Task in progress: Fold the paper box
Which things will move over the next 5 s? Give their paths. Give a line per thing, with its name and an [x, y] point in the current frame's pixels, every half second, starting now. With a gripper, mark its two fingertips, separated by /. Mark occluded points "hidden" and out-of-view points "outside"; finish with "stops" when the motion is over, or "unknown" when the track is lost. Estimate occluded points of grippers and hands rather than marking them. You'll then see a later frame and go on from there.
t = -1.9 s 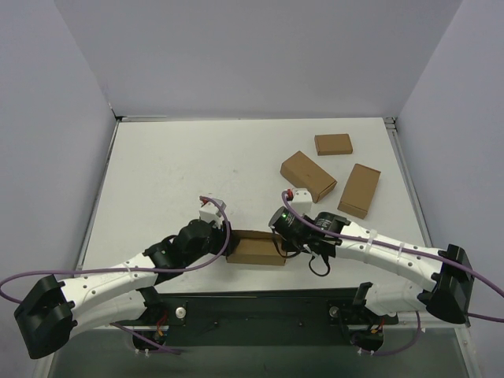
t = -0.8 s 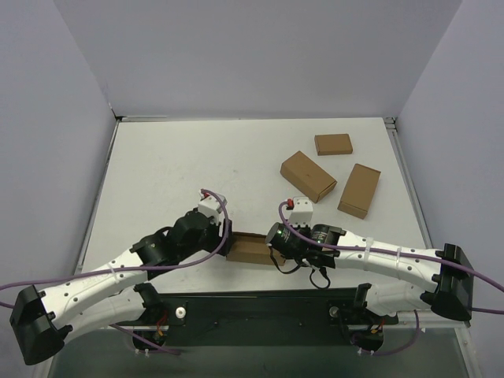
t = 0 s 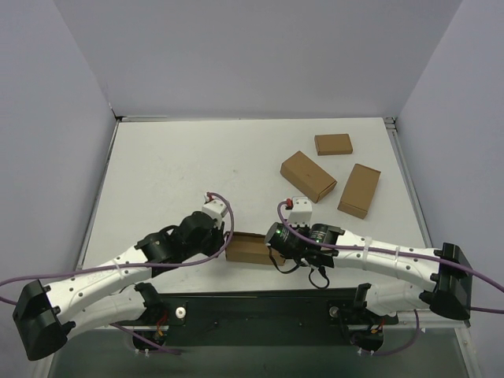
brown cardboard box: [255, 249] [257, 247] [259, 251] [261, 251] [262, 250] [266, 249] [269, 246] [273, 244] [280, 238] stops
robot's left gripper: [222, 240]/[224, 241] [229, 237]/[229, 237] [229, 239]/[229, 239] [230, 238]/[230, 238] [231, 238]/[231, 238] [231, 238]/[231, 238] [236, 235]/[236, 235] [243, 231]/[243, 231] [248, 227]/[248, 227] stops
robot's right gripper: [286, 245]/[289, 245] [289, 245]/[293, 245] [279, 249]/[303, 243] [261, 255]/[279, 237] [249, 261]/[258, 245] [254, 261]/[262, 248] [258, 258]/[265, 246] [258, 258]/[266, 247] [262, 257]/[273, 243] [264, 246]/[287, 220] [264, 251]/[284, 224]

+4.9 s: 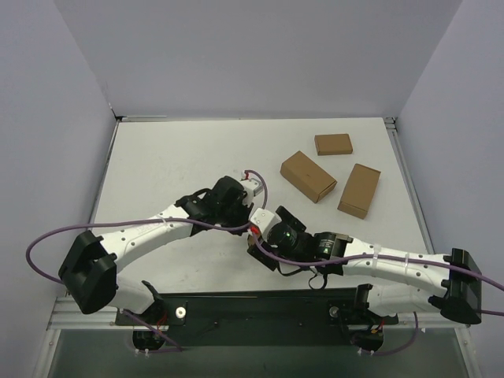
robot's left gripper: [247, 229]/[247, 229] [247, 228]/[247, 228] [246, 229]/[246, 229] [246, 228]/[246, 228] [246, 227]/[246, 227] [245, 226]/[245, 226] [244, 226]/[244, 226] [243, 226]/[243, 226] [237, 220]/[244, 227] [242, 222]/[244, 224] [252, 214]/[254, 216]
robot's right gripper: [264, 252]/[283, 225] [268, 247]/[286, 220] [269, 242]/[287, 215] [268, 241]/[285, 212] [267, 248]/[283, 220] [263, 249]/[279, 223] [262, 252]/[277, 226] [265, 246]/[274, 231] [266, 245]/[274, 230] [267, 244]/[275, 230] [269, 246]/[278, 231]

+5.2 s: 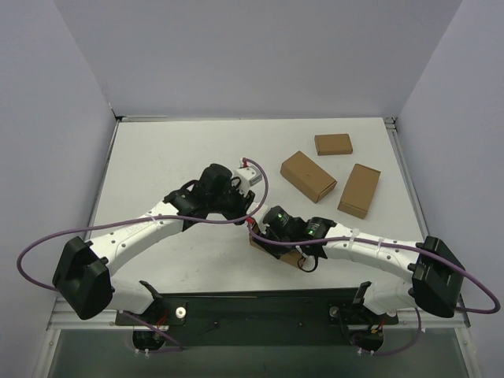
robot's left gripper: [249, 212]/[254, 217] [246, 210]/[254, 218] [243, 218]/[252, 228] [249, 219]/[255, 225] [252, 220]/[255, 223] [255, 222]/[255, 222] [257, 223]/[257, 223] [256, 225]/[256, 225] [254, 227]/[254, 227] stops
robot's right gripper: [270, 246]/[279, 231] [272, 246]/[281, 232] [273, 247]/[282, 232] [273, 246]/[282, 232] [273, 246]/[282, 232] [273, 246]/[282, 232] [273, 246]/[282, 232] [273, 246]/[283, 231] [274, 245]/[283, 231] [283, 246]/[306, 231] [298, 256]/[321, 252]

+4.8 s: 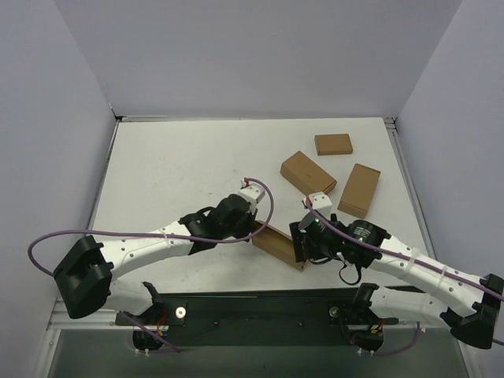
robot's left gripper: [253, 227]/[253, 227] [254, 228]/[254, 228] [254, 229]/[254, 229] [256, 229]/[256, 229] [256, 229]/[256, 229] [256, 230]/[256, 230] [255, 228]/[255, 228] [252, 225]/[257, 230] [244, 219]/[258, 229] [244, 227]/[254, 233] [246, 236]/[253, 240]
robot's right gripper: [296, 251]/[320, 245] [298, 262]/[318, 259] [309, 259]/[312, 259] [315, 260]/[321, 259] [314, 257]/[326, 255] [317, 253]/[320, 252] [315, 249]/[318, 249] [311, 250]/[314, 250] [309, 250]/[312, 250] stops

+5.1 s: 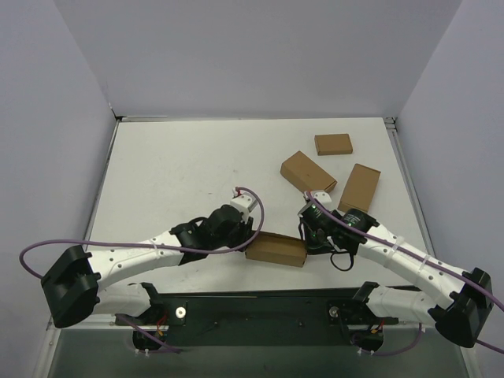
robot's left gripper: [247, 236]/[252, 239] [250, 237]/[253, 238] [252, 236]/[254, 237] [252, 235]/[254, 236] [253, 235]/[255, 236] [254, 235]/[255, 236] [254, 235]/[255, 236] [253, 233]/[256, 235] [243, 219]/[255, 227] [244, 211]/[257, 216] [251, 210]/[262, 213]

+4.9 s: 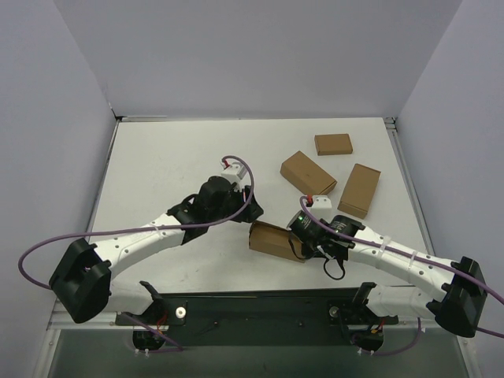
robot's left gripper: [250, 208]/[262, 211] [251, 220]/[257, 221] [234, 221]/[249, 223] [224, 231]/[236, 232] [230, 233]/[241, 234] [236, 233]/[247, 235] [236, 232]/[247, 233] [233, 222]/[245, 225] [239, 223]/[249, 226] [245, 225]/[251, 228] [250, 226]/[251, 226]

